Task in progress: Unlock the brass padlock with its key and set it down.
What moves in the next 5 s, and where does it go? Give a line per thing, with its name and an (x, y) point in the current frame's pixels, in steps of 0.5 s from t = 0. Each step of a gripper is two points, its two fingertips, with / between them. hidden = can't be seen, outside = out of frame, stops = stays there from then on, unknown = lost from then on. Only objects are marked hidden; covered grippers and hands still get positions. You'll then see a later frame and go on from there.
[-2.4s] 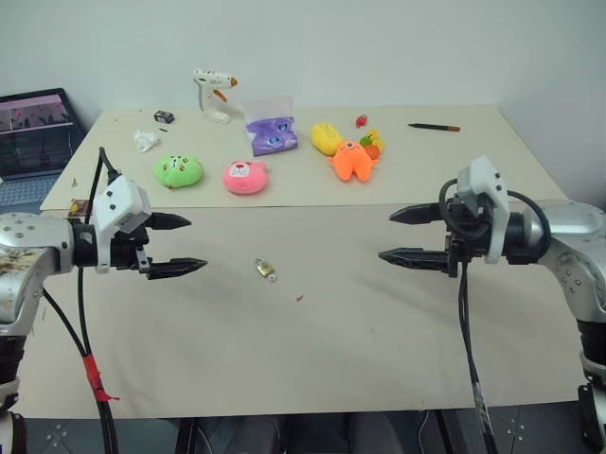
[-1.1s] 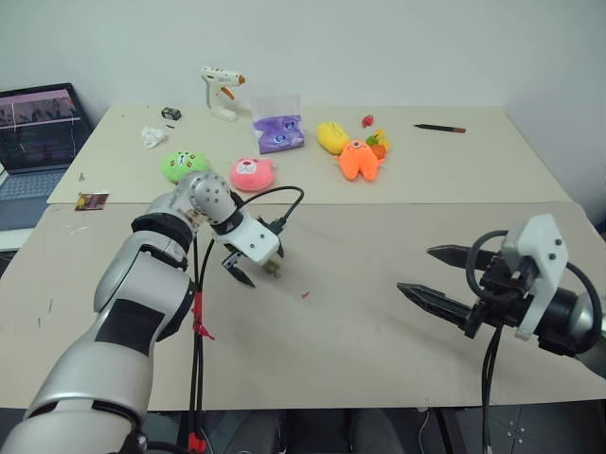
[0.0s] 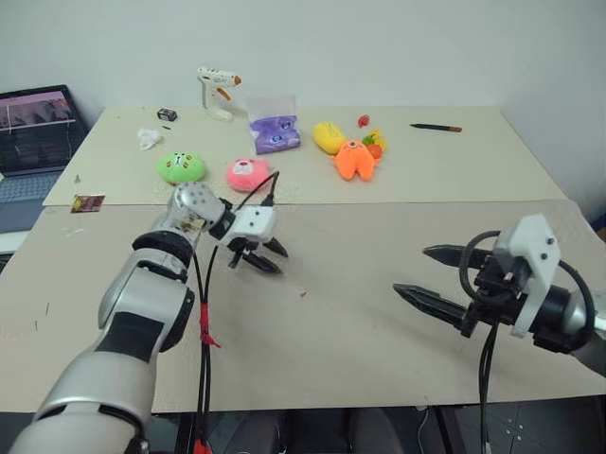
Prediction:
brass padlock: (268, 267) (268, 267) (268, 267) (263, 266) (267, 274) (271, 282) (273, 283) (274, 283) (275, 282) (275, 280) (259, 300)
small silver key: (275, 275) (275, 275) (275, 275) (268, 273) (275, 280) (283, 287) (286, 288) (288, 288) (289, 287) (288, 282) (277, 299)
left gripper: (288, 256)/(282, 273) (279, 246)/(261, 274) (285, 257)/(266, 285) (269, 268)/(261, 275) (274, 273)/(270, 286) (279, 279)/(279, 297) (281, 270)/(281, 302) (287, 267)/(282, 299) (287, 268)/(281, 295) (283, 274)/(280, 288) (270, 299)/(268, 305)
right gripper: (422, 251)/(393, 286) (421, 250)/(392, 284) (419, 253)/(388, 288) (419, 252)/(387, 287) (412, 250)/(381, 285) (405, 249)/(375, 283) (403, 248)/(373, 282) (402, 249)/(373, 283) (402, 249)/(372, 283) (398, 252)/(370, 288) (370, 283)/(357, 330)

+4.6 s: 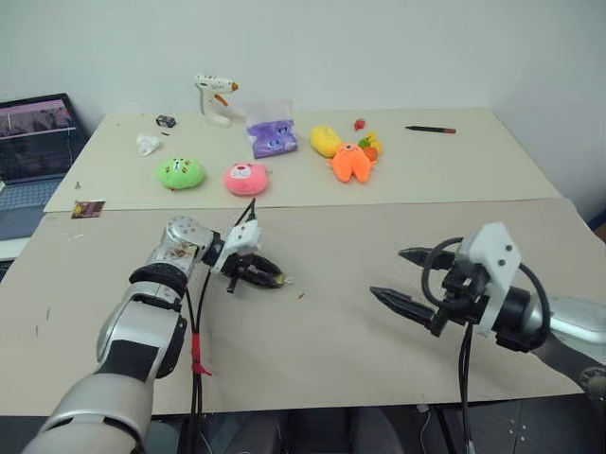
brass padlock: (275, 279) (256, 305) (246, 343) (250, 348) (247, 352) (256, 341) (259, 341) (262, 341) (264, 339) stops
small silver key: (288, 281) (275, 304) (268, 339) (275, 344) (273, 349) (281, 337) (284, 337) (286, 337) (287, 335) stops
left gripper: (282, 275)/(280, 287) (267, 305)/(265, 310) (261, 339)/(257, 345) (265, 345)/(260, 352) (263, 349)/(259, 357) (271, 338)/(266, 344) (274, 338)/(269, 344) (275, 337)/(271, 343) (277, 335)/(274, 341) stops
right gripper: (398, 253)/(369, 288) (364, 290)/(354, 340) (322, 293)/(321, 350) (309, 307)/(307, 334) (296, 317)/(295, 345) (297, 323)/(296, 350) (292, 321)/(291, 349) (288, 326)/(288, 349) (289, 333)/(287, 339) (295, 336)/(294, 341) (307, 340)/(306, 358)

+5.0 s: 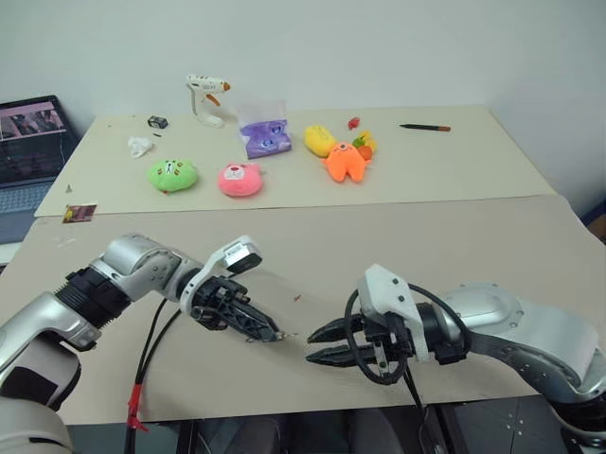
brass padlock: (266, 337) (267, 335) (272, 335) (276, 327) (280, 316) (280, 320) (279, 324) (288, 319) (290, 317) (296, 307) (302, 282)
small silver key: (291, 335) (292, 333) (297, 333) (300, 323) (303, 311) (304, 313) hidden hidden hidden hidden hidden
left gripper: (281, 334)/(277, 340) (282, 332)/(278, 339) (287, 332)/(283, 339) (290, 323)/(287, 329) (294, 309)/(291, 316) (296, 311)/(290, 316) (298, 310)/(287, 313) (295, 305)/(287, 315) (295, 308)/(293, 314) (298, 308)/(295, 315) (301, 308)/(299, 312)
right gripper: (307, 340)/(306, 358) (301, 313)/(299, 345) (290, 314)/(286, 343) (287, 308)/(282, 340) (290, 305)/(282, 333) (290, 310)/(284, 326) (289, 318)/(282, 331) (297, 311)/(292, 326) (298, 309)/(294, 323) (305, 300)/(301, 311) (309, 279)/(306, 288)

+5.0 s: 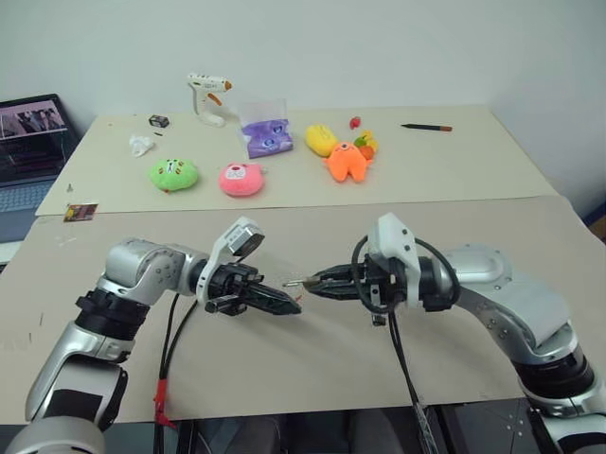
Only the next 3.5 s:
brass padlock: (302, 282) (306, 282) (316, 292) (347, 277) (332, 290) (322, 299) stops
left gripper: (301, 308)/(299, 312) (303, 305)/(301, 309) (296, 297)/(294, 301) (275, 262)/(274, 265) (274, 267)/(273, 270) (275, 270)/(274, 273) (273, 281)/(274, 295) (238, 261)/(249, 301)
right gripper: (309, 279)/(306, 288) (311, 279)/(308, 288) (323, 290)/(319, 299) (351, 277)/(349, 284) (336, 290)/(333, 297) (328, 300)/(325, 307) (406, 271)/(402, 304) (404, 270)/(395, 314)

